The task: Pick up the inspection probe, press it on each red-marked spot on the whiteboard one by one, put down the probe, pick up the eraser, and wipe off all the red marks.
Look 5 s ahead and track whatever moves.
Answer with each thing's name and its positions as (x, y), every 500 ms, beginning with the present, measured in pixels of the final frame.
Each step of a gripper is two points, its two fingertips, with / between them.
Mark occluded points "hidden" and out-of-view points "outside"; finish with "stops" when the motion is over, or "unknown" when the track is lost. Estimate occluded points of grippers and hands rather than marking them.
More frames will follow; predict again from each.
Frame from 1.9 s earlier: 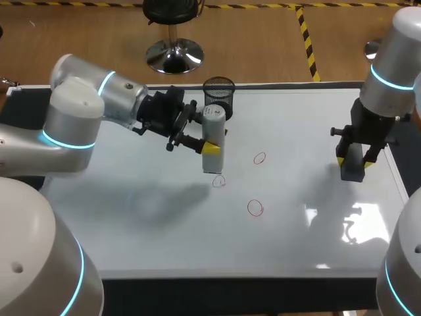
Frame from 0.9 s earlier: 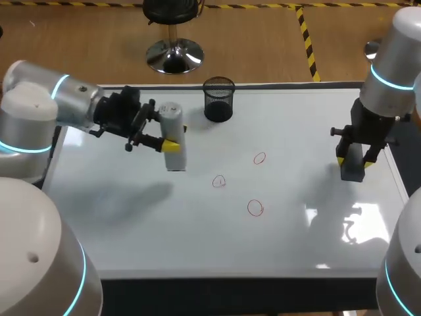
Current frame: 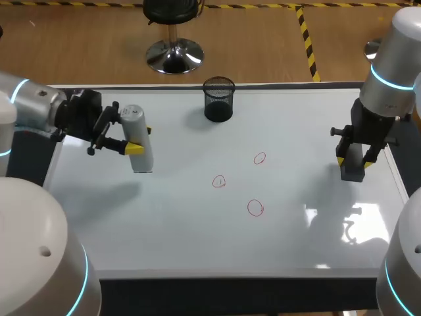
gray cylindrical inspection probe: (137, 139) (120, 140) (118, 140) (115, 140) stops
dark gray whiteboard eraser: (353, 161) (353, 161) (353, 161) (353, 161) (351, 164) (342, 170) (321, 174) (295, 174) (272, 178) (253, 181) (233, 184)
robot's left gripper: (150, 131)/(144, 146) (133, 131)/(127, 147) (128, 131)/(122, 147) stops
robot's right gripper: (341, 164)/(359, 168) (341, 164)/(359, 168) (341, 164)/(359, 168) (341, 164)/(359, 168) (341, 166)/(359, 169) (331, 170)/(350, 173) (311, 177)/(330, 180) (286, 177)/(305, 180) (263, 180)/(282, 183) (244, 183)/(263, 185) (224, 186)/(243, 188)

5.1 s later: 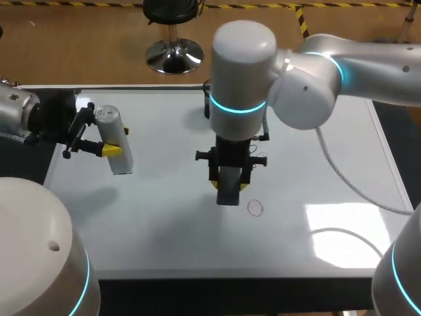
dark gray whiteboard eraser: (229, 185) (213, 187) (198, 189) (196, 188) (200, 186) (210, 184) (222, 182) (230, 180) (212, 182) (214, 180) (229, 179)
robot's right gripper: (220, 187)/(239, 189) (201, 191)/(220, 192) (186, 192)/(205, 192) (185, 190)/(203, 191) (190, 188)/(208, 190) (204, 186)/(221, 188) (222, 184)/(239, 187) (220, 180)/(238, 183) (204, 184)/(221, 186) (205, 183)/(223, 185) (223, 182)/(240, 184)

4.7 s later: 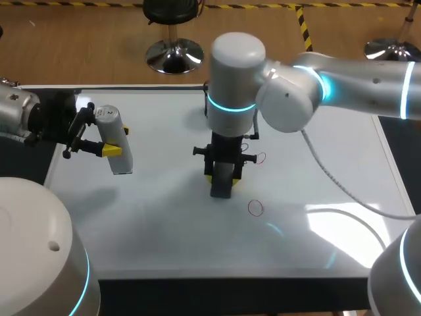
gray cylindrical inspection probe: (114, 140) (114, 140) (114, 140) (114, 140) (114, 140) (116, 142) (119, 146) (122, 149) (136, 152) (156, 154) (176, 156)
dark gray whiteboard eraser: (222, 180) (235, 178) (247, 176) (267, 175) (291, 179) (302, 181) (307, 181) (311, 182) stops
robot's left gripper: (128, 131)/(121, 147) (128, 131)/(121, 147) (128, 131)/(121, 147) (128, 131)/(121, 147) (128, 131)/(121, 147) (128, 131)/(121, 147) (128, 131)/(121, 147) (132, 139)/(126, 155) (147, 144)/(142, 160) (169, 144)/(164, 161) (188, 148)/(183, 164)
robot's right gripper: (214, 182)/(231, 185) (226, 181)/(243, 184) (233, 179)/(252, 182) (255, 179)/(274, 181) (278, 183)/(298, 184) (297, 183)/(316, 185) stops

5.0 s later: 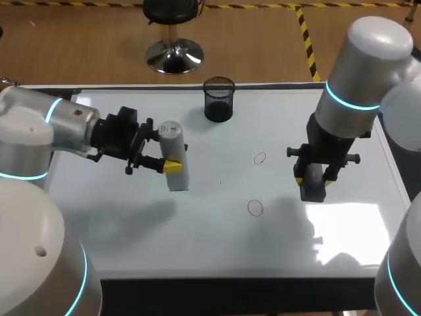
gray cylindrical inspection probe: (174, 156) (198, 159) (221, 163) (239, 167) (249, 172) (253, 178) (253, 182) (255, 183) stops
robot's left gripper: (187, 147)/(182, 164) (211, 150)/(206, 167) (235, 154)/(230, 172) (254, 159)/(249, 176) (266, 165)/(261, 182) (265, 170)/(261, 187) (266, 174)/(262, 191) (268, 176)/(264, 192) stops

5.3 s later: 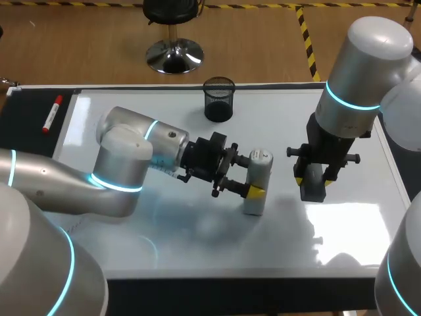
gray cylindrical inspection probe: (258, 182) (258, 182) (258, 181) (256, 174) (250, 169) (239, 161) (218, 157) (189, 152) (161, 150) (138, 151) (125, 153)
robot's left gripper: (271, 175)/(266, 192) (271, 175)/(266, 191) (271, 173)/(267, 190) (270, 166)/(266, 183) (264, 160)/(260, 178) (252, 152)/(249, 170) (231, 147)/(228, 165) (204, 142)/(200, 160) (171, 139)/(168, 157) (152, 140)/(149, 158) (134, 142)/(132, 160)

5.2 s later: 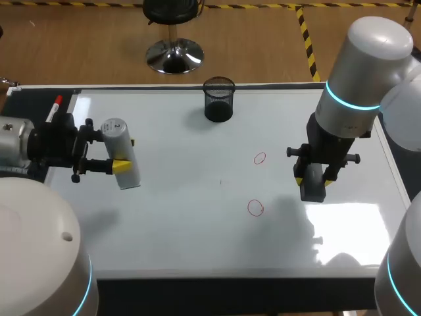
dark gray whiteboard eraser: (312, 182) (311, 182) (304, 189) (286, 195) (264, 200) (241, 204) (242, 206) (242, 209) (248, 209) (266, 203) (278, 199)
robot's right gripper: (300, 184)/(319, 186) (300, 184)/(319, 186) (294, 190)/(313, 193) (275, 201)/(294, 204) (251, 205)/(270, 206) (231, 206)/(250, 207) (222, 211)/(240, 212) (223, 214)/(241, 215) (237, 212)/(255, 214) (257, 205)/(275, 209) (266, 207)/(284, 210)

